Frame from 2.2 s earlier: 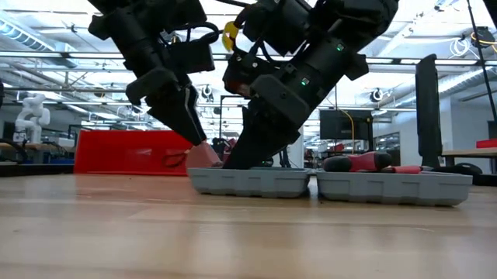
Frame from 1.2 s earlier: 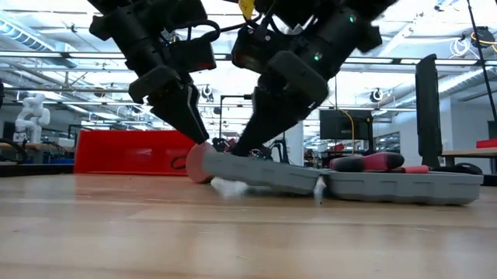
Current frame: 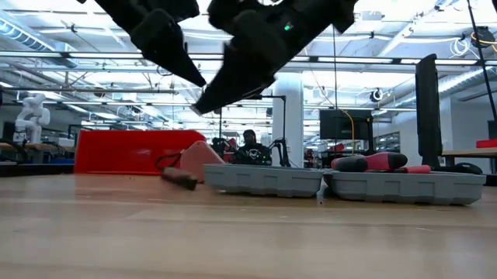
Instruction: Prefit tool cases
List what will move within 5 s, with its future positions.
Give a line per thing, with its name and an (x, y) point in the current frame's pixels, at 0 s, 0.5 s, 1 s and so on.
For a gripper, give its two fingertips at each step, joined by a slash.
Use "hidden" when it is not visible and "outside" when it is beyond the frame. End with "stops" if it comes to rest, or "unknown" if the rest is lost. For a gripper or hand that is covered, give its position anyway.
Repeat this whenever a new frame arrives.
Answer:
black tape roll: (179, 178) (185, 181) stops
pink and black pliers: (369, 163) (369, 163) (369, 163) (376, 162) (362, 129) (281, 101) (185, 128) (143, 160) (137, 172) stops
hex key set in pink holder: (414, 170) (414, 170) (414, 170) hidden hidden (404, 170) stops
robot's left gripper: (204, 83)/(203, 81) (232, 94)/(233, 93) (249, 114)/(252, 116) (249, 114)/(252, 116) (249, 113)/(252, 115) (223, 2)/outside outside outside outside (234, 53)/(235, 50) (270, 135)/(273, 141)
robot's right gripper: (204, 108)/(206, 110) (347, 115)/(345, 116) (356, 134)/(359, 139) (358, 176)/(362, 176) (337, 141)/(339, 143) (251, 106)/(254, 110) (146, 146)/(151, 147) (120, 140)/(133, 142) (205, 115)/(208, 115) (363, 124)/(365, 129) (394, 141)/(392, 142)

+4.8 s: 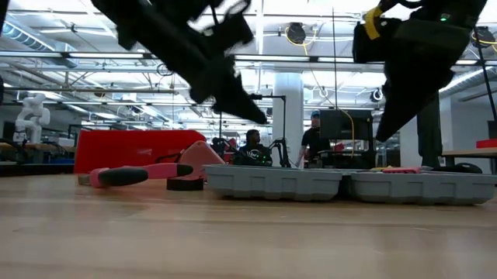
gray plastic tool case: (349, 185) (349, 185) (325, 185) (352, 185) (356, 185) (358, 186) (355, 186) (350, 186) (350, 186) (348, 186) (342, 186)
black tape roll: (185, 184) (185, 184) (171, 181) (165, 184) stops
pink and black pliers: (135, 174) (135, 174) (122, 174) (117, 174) stops
pink tape measure: (202, 162) (202, 162) (191, 163) (191, 163) (200, 162) stops
hex key set in pink holder: (404, 170) (404, 170) (388, 170) (393, 170) (395, 170) (394, 170) (389, 170) (387, 170) (386, 169) (382, 169) (371, 169)
robot's left gripper: (265, 116)/(267, 120) (275, 137)/(278, 143) (276, 138)/(278, 143) (276, 137)/(279, 142) (276, 138)/(279, 143) (277, 171)/(279, 179) stops
robot's right gripper: (382, 135)/(381, 138) (396, 161)/(393, 159) (388, 192)/(384, 189) (373, 148)/(373, 148) (396, 145)/(391, 145) (409, 174)/(392, 169) (402, 184)/(397, 182) (397, 169)/(396, 168) (408, 167)/(405, 165) (394, 192)/(384, 181) (379, 191)/(371, 176)

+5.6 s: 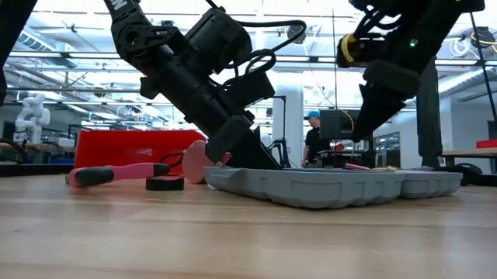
hex key set in pink holder: (359, 168) (359, 168) (359, 168) (359, 168) (365, 168) (371, 167) (377, 167) (359, 168) (352, 168) stops
robot's right gripper: (353, 139)/(356, 137) (335, 153)/(347, 154) (336, 154)/(352, 154) (335, 155)/(353, 151) (360, 166)/(379, 159) (356, 166)/(372, 158) (363, 177)/(366, 176) (351, 149)/(351, 149) (337, 113)/(337, 113) (337, 151)/(343, 146) (341, 166)/(349, 159)

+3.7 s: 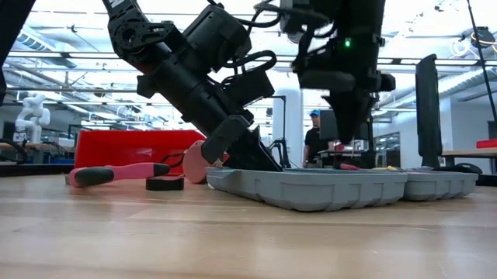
hex key set in pink holder: (353, 168) (352, 169) (352, 169) (351, 170) (349, 167) (346, 164) (338, 129) (300, 93) (201, 141) (204, 181) (213, 191)
robot's left gripper: (281, 173)/(282, 180) (282, 172)/(283, 179) (282, 172)/(283, 179) (282, 172)/(283, 178) (281, 173)/(282, 180) (280, 173)/(282, 180) (280, 172)/(281, 179) (256, 17)/(256, 12) (207, 1)/(211, 1) (215, 18)/(219, 18) (262, 78)/(271, 81)
robot's right gripper: (345, 141)/(345, 141) (338, 127)/(339, 127) (337, 155)/(346, 149) (345, 179)/(352, 168) (344, 167)/(348, 162) (348, 160)/(348, 160) (329, 111)/(329, 111) (312, 67)/(312, 67) (207, 118)/(208, 118) (191, 63)/(194, 80) (360, 92)/(362, 89)

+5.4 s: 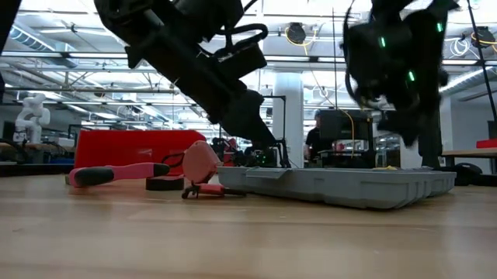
gray plastic tool case: (337, 187) (322, 187) (307, 188) (288, 187) (268, 185) (265, 186) (260, 186) (257, 185) (252, 184) (254, 183) (262, 182)
black tape roll: (165, 184) (152, 184) (139, 184) (131, 184) hidden hidden hidden hidden (124, 182) stops
pink and black pliers: (117, 174) (112, 174) (108, 173) (102, 173) (97, 173) stops
hex key set in pink holder: (213, 191) (147, 192) (81, 192) (42, 193) stops
robot's left gripper: (267, 133)/(275, 139) (263, 137)/(272, 143) (256, 152)/(263, 158) (253, 161)/(259, 166) (256, 165)/(263, 170) (257, 166)/(264, 171) (256, 166)/(263, 171) (257, 168)/(264, 173) stops
robot's right gripper: (412, 147)/(413, 146) (391, 181)/(391, 181) (344, 130)/(344, 131) (334, 167)/(333, 171) (322, 193)/(324, 196) (299, 160)/(304, 162) (312, 152)/(313, 152) (320, 162)/(320, 158) (321, 159)/(320, 156) (322, 173)/(322, 170) (320, 171)/(320, 171)

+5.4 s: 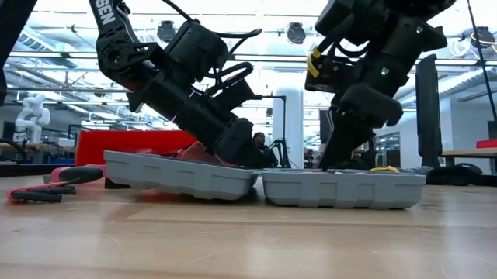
gray plastic tool case: (264, 182) (264, 182) (272, 182) (271, 182) (271, 182) (272, 182) (282, 182) (292, 182) (297, 169) (295, 179) (293, 182)
pink-handled hammer: (315, 174) (315, 174) (327, 174) (325, 174) (324, 175) (324, 175) (332, 173) (340, 172) (344, 159) (358, 163) (336, 167)
robot's right gripper: (322, 167)/(322, 166) (323, 168)/(323, 167) (322, 177)/(321, 174) (310, 170)/(310, 170) (296, 136)/(296, 136) (318, 158)/(317, 156) (318, 176)/(317, 174) (314, 175)/(314, 175) (307, 152)/(307, 152) (307, 142)/(307, 141) (309, 135)/(309, 135)

